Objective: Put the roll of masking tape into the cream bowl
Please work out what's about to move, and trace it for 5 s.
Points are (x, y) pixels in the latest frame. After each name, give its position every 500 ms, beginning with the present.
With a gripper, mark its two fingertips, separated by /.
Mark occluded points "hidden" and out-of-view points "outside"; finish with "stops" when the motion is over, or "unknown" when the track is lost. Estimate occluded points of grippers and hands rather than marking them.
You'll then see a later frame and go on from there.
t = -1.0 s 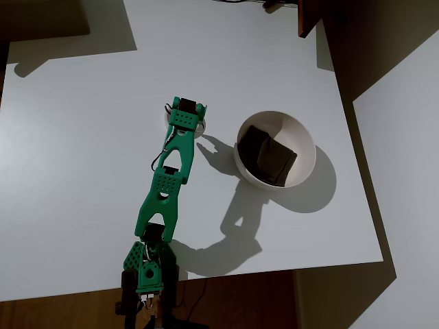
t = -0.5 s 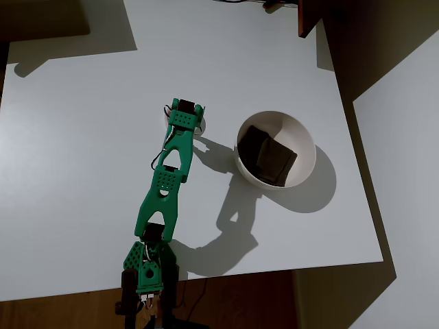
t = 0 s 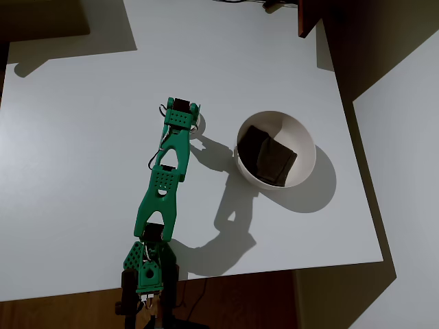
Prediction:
roll of masking tape: (182, 123) (184, 122) (186, 122) (179, 115) (184, 90) (235, 92) (305, 118) (305, 138) (285, 142) (273, 149) (271, 151)
gripper: (180, 132)/(183, 123) (182, 139)/(185, 131) (181, 137)/(182, 135) (173, 130)/(173, 128) (175, 108)/(176, 105) (226, 113)/(228, 111) (287, 133)/(290, 131) (292, 151)/(295, 149) (273, 159)/(275, 157) (268, 154)/(277, 146) (270, 151)/(270, 151)

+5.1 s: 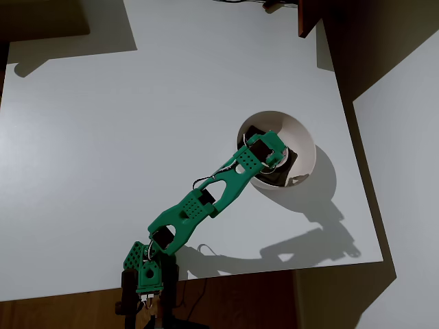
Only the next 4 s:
gripper: (271, 148)/(271, 148) (227, 117)/(227, 117) (159, 128)/(159, 128) (145, 157)/(145, 157) (147, 168)/(147, 168) (149, 181)/(149, 181) (150, 194)/(150, 194) stops

